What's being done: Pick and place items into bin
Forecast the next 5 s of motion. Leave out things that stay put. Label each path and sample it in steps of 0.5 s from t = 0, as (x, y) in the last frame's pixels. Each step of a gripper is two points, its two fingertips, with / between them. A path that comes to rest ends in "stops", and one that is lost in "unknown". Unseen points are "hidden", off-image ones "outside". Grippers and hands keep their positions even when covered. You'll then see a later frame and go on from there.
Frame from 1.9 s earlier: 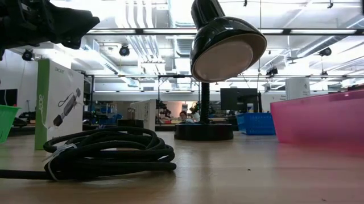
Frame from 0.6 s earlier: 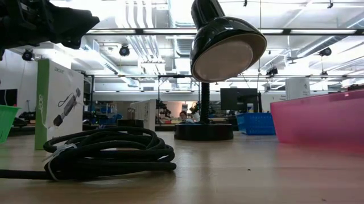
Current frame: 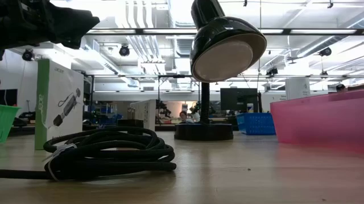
thick coiled black cable: (107, 154) (107, 154) (107, 154) (107, 154) (107, 154) (107, 154) (111, 156) (131, 153) (135, 140) (141, 87) (190, 40)
robot's right gripper: outside outside outside/(131, 29) (121, 22)/(124, 53) (135, 110)/(134, 113) (122, 149)/(121, 140) (127, 172)/(123, 160) (133, 174)/(131, 170) (134, 172)/(134, 171) (129, 83)/(129, 85) (190, 15)/(188, 19)

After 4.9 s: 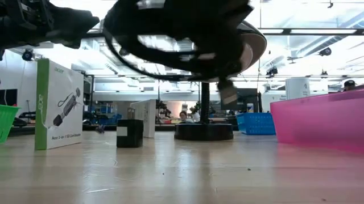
thick coiled black cable: (172, 37) (260, 50) (313, 58) hidden (341, 9) (348, 34) hidden hidden hidden hidden hidden
robot's right gripper: (172, 23)/(170, 27) (270, 15)/(267, 21) outside outside outside (353, 27)/(351, 29) outside (361, 95)/(361, 96) (359, 107)/(360, 108) (359, 106)/(360, 107) (360, 98)/(362, 105)

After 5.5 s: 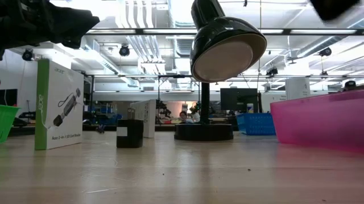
robot's left gripper: (96, 22)/(90, 19) (96, 22)/(90, 19) (97, 24)/(91, 19) (98, 29)/(92, 25) (102, 37)/(96, 31) (108, 11)/(108, 7) (119, 23)/(123, 22) (114, 57)/(120, 57) (106, 82)/(113, 82) (99, 97)/(106, 98) (97, 106)/(104, 107)

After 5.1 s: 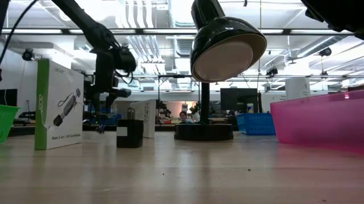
thin bundled black cable: (100, 129) (100, 129) (100, 129) (101, 129) (101, 128) (102, 128) (96, 118) (95, 92) (97, 68) (111, 50) (125, 34)
robot's left gripper: (96, 108)/(104, 109) (95, 116)/(102, 117) (96, 120)/(104, 121) (95, 121)/(103, 123) (96, 124)/(103, 126) (101, 126)/(101, 126) (94, 113)/(94, 113) (95, 88)/(95, 88) (104, 60)/(104, 60) (116, 33)/(116, 33) (130, 12)/(130, 11)

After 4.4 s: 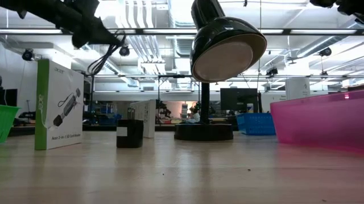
thin bundled black cable: (108, 53) (122, 37) (135, 20) (148, 4) (170, 1) hidden hidden hidden hidden hidden hidden
robot's left gripper: (115, 38)/(115, 38) (127, 15)/(127, 15) outside outside outside outside outside outside outside outside outside

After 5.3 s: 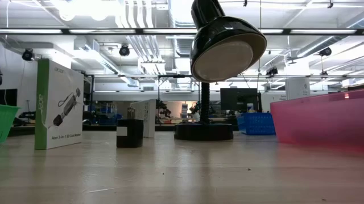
thin bundled black cable: hidden (227, 7) (255, 22) (287, 28) (313, 45) (336, 70) (339, 85) (340, 98) hidden hidden hidden
robot's right gripper: outside (226, 10)/(226, 10) (257, 27)/(257, 27) (292, 36)/(292, 36) (326, 45)/(326, 45) (355, 74)/(354, 74) outside outside outside outside outside

